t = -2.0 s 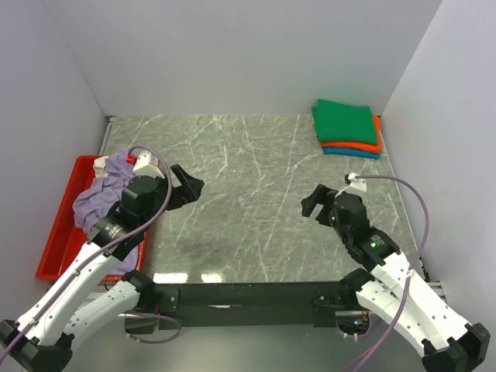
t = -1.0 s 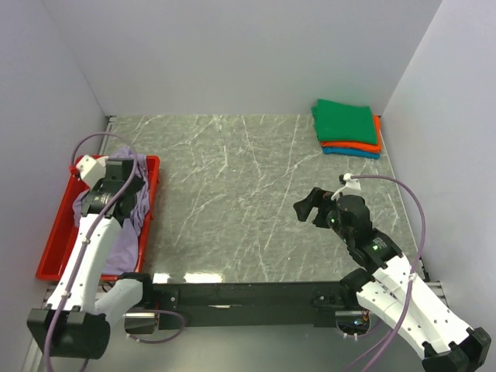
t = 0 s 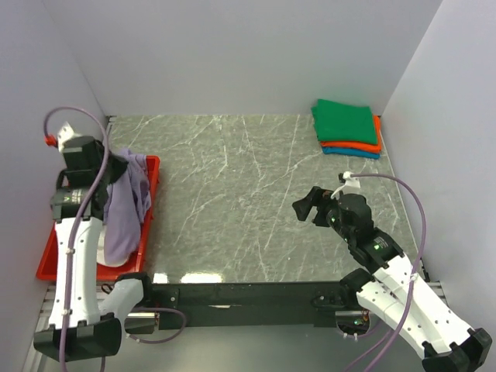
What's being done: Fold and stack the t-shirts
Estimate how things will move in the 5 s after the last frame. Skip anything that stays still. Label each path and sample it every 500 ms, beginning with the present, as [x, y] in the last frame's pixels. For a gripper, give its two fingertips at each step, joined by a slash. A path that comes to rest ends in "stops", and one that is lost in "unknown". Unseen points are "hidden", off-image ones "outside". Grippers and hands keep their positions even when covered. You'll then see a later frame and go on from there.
purple t-shirt: [122, 203] [177, 174] [252, 197] [257, 199] [262, 197] [262, 196] [263, 194] [267, 192] [272, 191] stops
robot's left gripper: [124, 158]/[124, 158] [184, 115]/[184, 115] [259, 172]/[271, 169] [208, 180]/[220, 173] [182, 188]/[193, 180] [181, 198]/[192, 190] [198, 209]/[208, 202] [228, 217]/[237, 214] [231, 223]/[241, 221] [235, 216]/[235, 216] [200, 188]/[200, 188]
robot's right gripper: [294, 203]/[316, 206] [293, 190]/[314, 192] [287, 200]/[303, 200] [254, 232]/[269, 227] [226, 236]/[238, 231] [230, 241]/[236, 237] [254, 201]/[254, 201] [310, 157]/[310, 157] [334, 156]/[334, 156] [337, 156]/[337, 156] [353, 155]/[353, 155]

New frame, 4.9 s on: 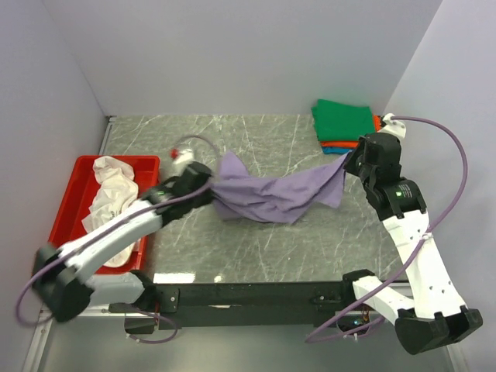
purple t-shirt: [275, 191] [260, 189] [254, 170] [244, 178] [240, 192] [240, 194] [239, 193] [239, 194] [239, 194] [239, 193] [232, 175]
robot's left gripper: [210, 193]/[210, 193] [171, 184]/[171, 184] [171, 150]/[171, 150] [189, 117]/[189, 117] [209, 189]/[209, 189] [209, 160]/[213, 159] [205, 159]/[213, 156] [206, 166]/[212, 164] [203, 176]/[210, 174] [206, 171]/[206, 171] [171, 151]/[171, 151]
robot's right gripper: [351, 155]/[351, 155] [362, 152]/[362, 152] [360, 139]/[360, 139] [355, 142]/[355, 142] [329, 194]/[329, 194] [325, 191]/[325, 191] [323, 180]/[323, 180] [322, 181]/[322, 181] [322, 181]/[322, 181] [321, 181]/[321, 181] [333, 161]/[333, 161]

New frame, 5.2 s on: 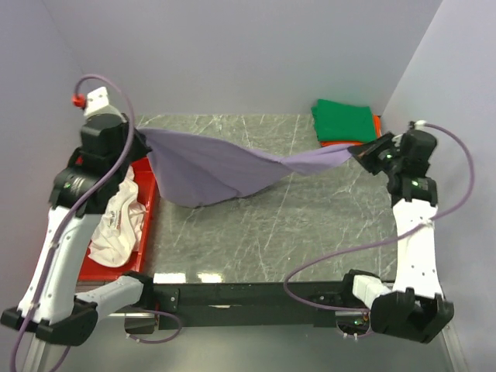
purple t-shirt: [229, 166] [231, 167] [240, 167] [257, 122] [261, 95] [253, 144] [248, 176] stops
robot's left gripper: [143, 136]/[143, 136] [82, 126]/[82, 126] [117, 89]/[117, 89] [139, 30]/[139, 30] [142, 95]/[142, 95] [167, 215]/[167, 215] [157, 221]/[165, 210] [155, 219]/[163, 208] [170, 232]/[176, 225] [166, 244]/[173, 235] [166, 241]/[172, 233]
robot's right gripper: [350, 148]/[350, 148] [388, 119]/[388, 119] [395, 79]/[395, 79] outside [372, 93]/[372, 93] [334, 212]/[334, 212] [345, 217]/[345, 217] [347, 212]/[348, 214] stops

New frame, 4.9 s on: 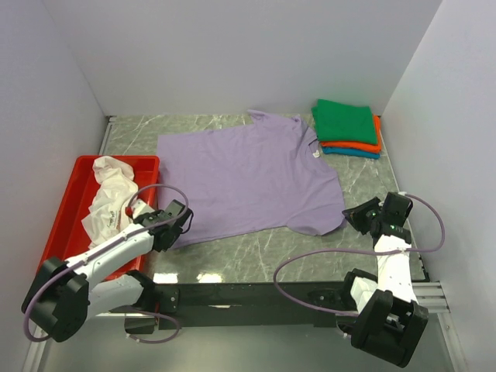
purple t-shirt: [248, 180] [248, 180] [248, 180] [248, 180] [248, 178] [247, 172] [244, 165] stops
robot's left gripper: [166, 241]/[172, 232] [166, 250]/[173, 241] [166, 251]/[172, 242] [167, 238]/[167, 238] [161, 236]/[161, 236] [163, 213]/[163, 213] [160, 194]/[160, 194] [161, 191]/[161, 191] [158, 194]/[168, 182] [166, 194]/[178, 181] [169, 217]/[179, 205]
robot's right gripper: [344, 211]/[345, 214] [344, 211]/[345, 213] [343, 211]/[345, 214] [344, 213]/[344, 213] [349, 215]/[349, 215] [342, 187]/[342, 187] [326, 155]/[326, 155] [319, 136]/[319, 136] [315, 141]/[320, 147] [323, 157]/[329, 163] [335, 182]/[340, 188]

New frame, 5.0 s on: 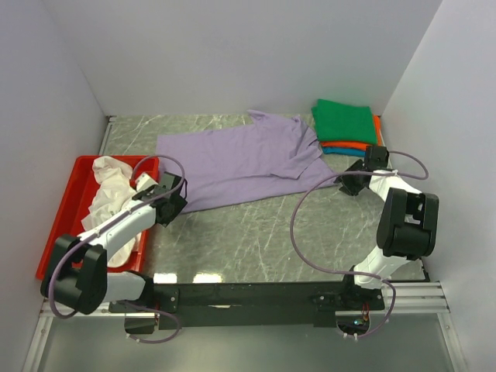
purple t-shirt: [243, 164] [243, 164] [243, 164] [243, 164] [243, 164] [247, 167] [257, 177] [267, 198] stops
robot's left gripper: [169, 217]/[179, 205] [168, 216]/[178, 203] [166, 215]/[176, 202] [165, 220]/[174, 207] [164, 218]/[171, 208] [166, 214]/[166, 214] [167, 222]/[167, 222] [169, 241]/[169, 241] [164, 247]/[177, 227] [169, 229]/[180, 217] [173, 218]/[179, 211]
robot's right gripper: [335, 182]/[340, 188] [333, 177]/[337, 183] [332, 182]/[336, 188] [335, 183]/[335, 183] [339, 180]/[339, 180] [344, 181]/[344, 181] [360, 203]/[360, 203] [370, 228]/[370, 228] [366, 224]/[372, 239] [338, 209]/[347, 220] [318, 223]/[327, 233]

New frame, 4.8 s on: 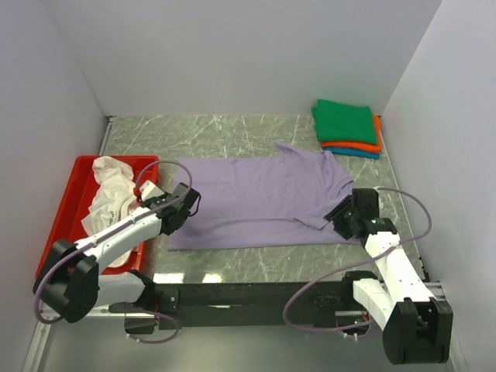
robot's left gripper: [172, 222]/[179, 214] [174, 217]/[180, 210] [174, 216]/[180, 210] [175, 213]/[181, 207] [174, 212]/[180, 205] [176, 212]/[182, 205] [176, 211]/[183, 205] [176, 211]/[183, 204] stops
robot's right gripper: [325, 217]/[334, 227] [315, 225]/[323, 234] [312, 220]/[319, 227] [305, 206]/[308, 209] [303, 203]/[305, 204] [313, 221]/[316, 223] [312, 226]/[317, 230] [314, 229]/[314, 229] [310, 211]/[310, 211] [303, 200]/[303, 200] [298, 196]/[298, 196]

